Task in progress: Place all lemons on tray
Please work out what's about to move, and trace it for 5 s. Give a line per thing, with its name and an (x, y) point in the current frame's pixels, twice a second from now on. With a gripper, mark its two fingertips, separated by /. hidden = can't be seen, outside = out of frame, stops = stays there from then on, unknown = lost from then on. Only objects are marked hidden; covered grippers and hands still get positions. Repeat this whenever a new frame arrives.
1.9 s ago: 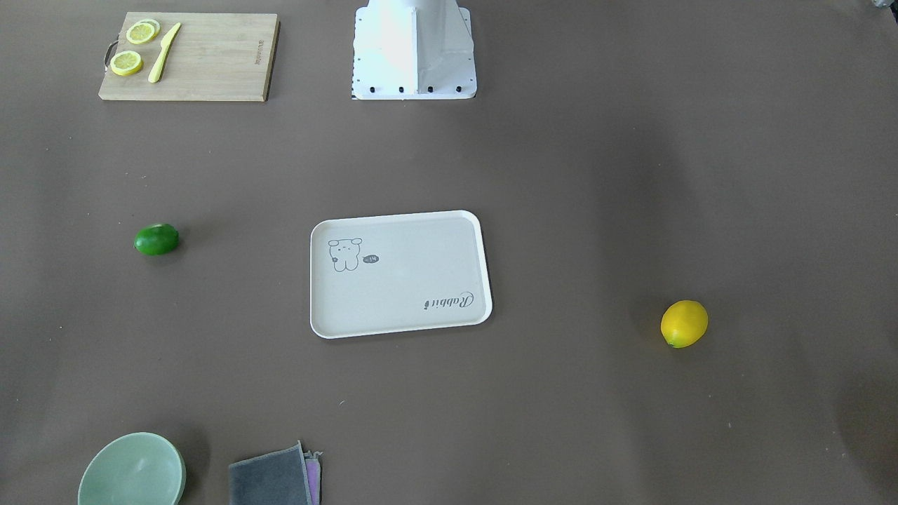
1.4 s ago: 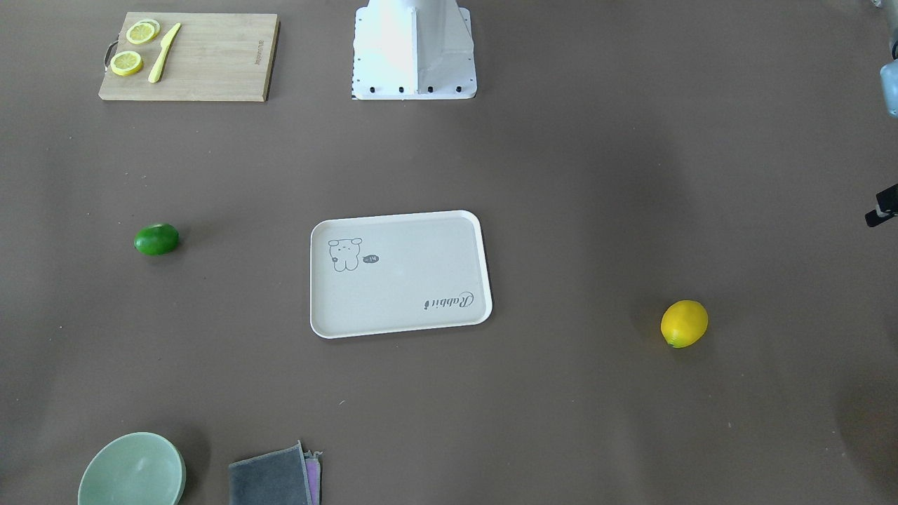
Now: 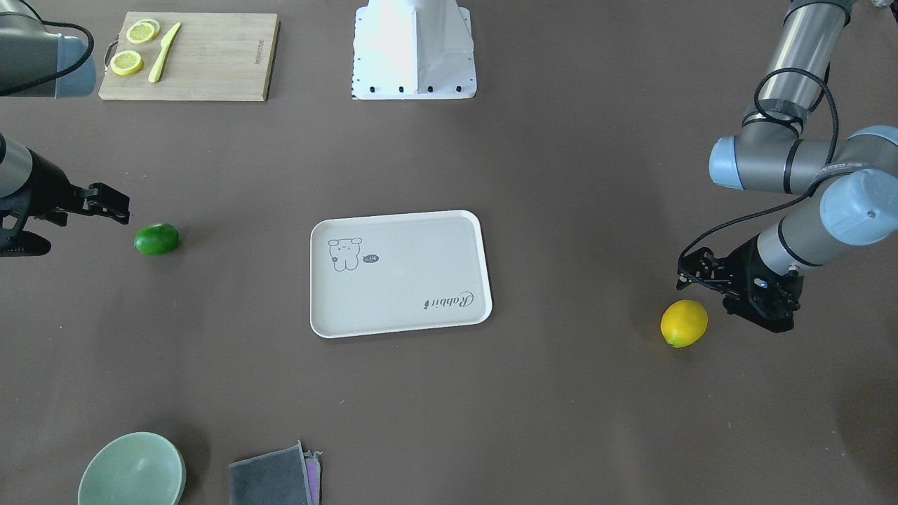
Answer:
yellow lemon: (683, 324) (683, 324) (683, 324) (681, 324) (679, 324) (636, 306) (573, 279) (507, 267) (467, 262) (463, 262) (458, 262)
robot's left gripper: (728, 310)/(681, 287) (711, 317)/(665, 291) (710, 331)/(662, 305) (715, 337)/(667, 312) (695, 330)/(662, 312) (674, 321)/(640, 308) (589, 278)/(557, 273) (504, 255)/(474, 257) (467, 256)/(436, 261) (473, 251)/(432, 259) (525, 270)/(484, 280)

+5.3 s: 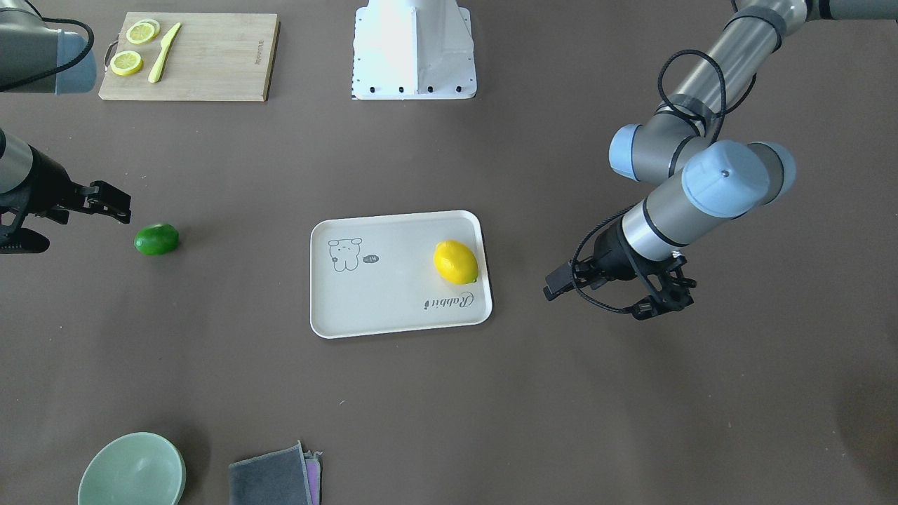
green lime: (157, 240) (157, 240) (157, 240) (157, 240) (157, 240) (157, 240) (157, 240) (159, 239) (161, 239) (209, 233) (263, 227)
robot's left gripper: (586, 284)/(545, 293) (704, 309)/(658, 309) (777, 320)/(725, 315) stops
robot's right gripper: (125, 217)/(68, 216) (136, 217)/(77, 214) (143, 227)/(98, 200) (142, 242)/(113, 206) (139, 251)/(118, 216) (151, 253)/(135, 217) (170, 249)/(153, 214) (172, 251)/(154, 217) (173, 250)/(162, 228) (218, 254)/(204, 233) (295, 241)/(272, 228)

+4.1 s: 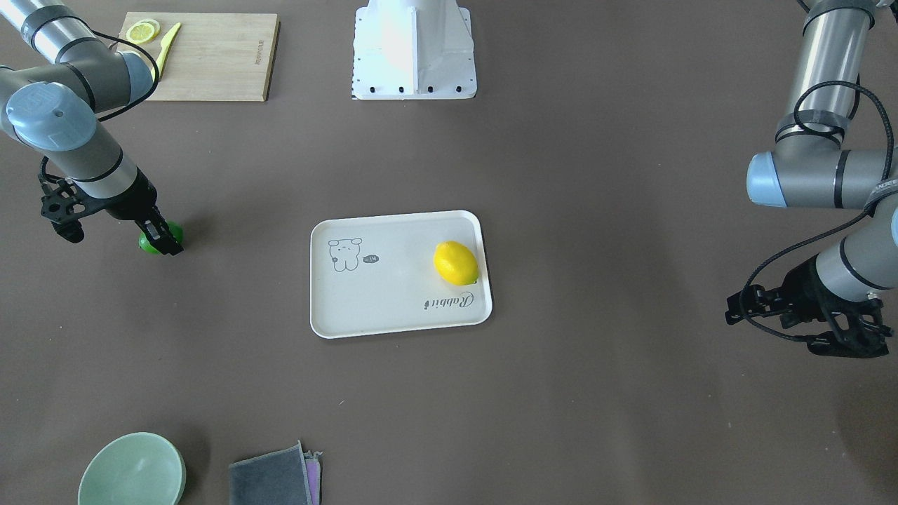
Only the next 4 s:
green lime: (161, 238) (215, 232) (268, 226) (310, 225) (325, 237) stops
robot's left gripper: (781, 324)/(730, 319) (781, 324)/(730, 319) (781, 324)/(730, 320) (782, 324)/(731, 320) (782, 324)/(731, 320) (801, 326)/(749, 322) outside/(861, 310) outside outside
robot's right gripper: (175, 250)/(164, 229) (225, 254)/(210, 234) (301, 239)/(279, 227) (336, 235)/(310, 229) (342, 249)/(310, 240) (299, 270)/(253, 256) (123, 285)/(71, 278) outside outside

